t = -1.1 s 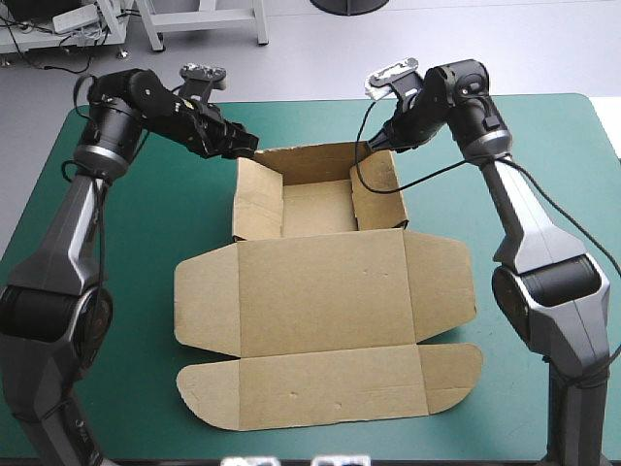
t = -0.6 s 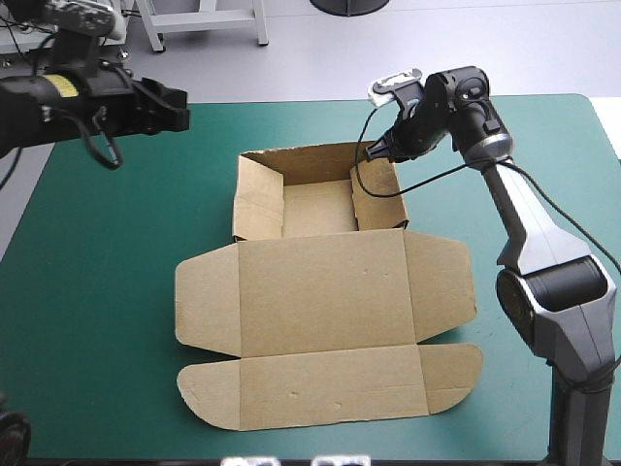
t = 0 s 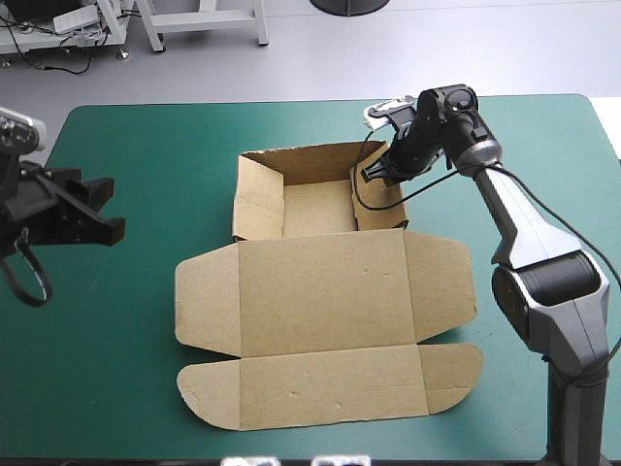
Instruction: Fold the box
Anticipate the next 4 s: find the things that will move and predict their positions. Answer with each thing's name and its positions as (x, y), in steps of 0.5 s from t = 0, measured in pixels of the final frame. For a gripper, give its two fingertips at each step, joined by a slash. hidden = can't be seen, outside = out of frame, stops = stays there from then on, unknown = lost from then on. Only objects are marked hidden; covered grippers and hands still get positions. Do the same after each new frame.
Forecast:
open brown cardboard box: (326, 289) (346, 299) (442, 250) (491, 253) (508, 293) (515, 309) stops
left gripper: (112, 183)/(122, 228) (78, 246)/(91, 307) (79, 248)/(91, 312) (78, 248)/(89, 313) (76, 247)/(88, 311) (69, 245)/(85, 310) (58, 243)/(80, 309) (70, 292)/(96, 361) (88, 355)/(117, 427)
right gripper: (363, 177)/(396, 184) (372, 184)/(391, 191) (480, 131)/(504, 139) (547, 145)/(572, 153) (586, 206)/(607, 213) outside outside outside (475, 406)/(509, 342)

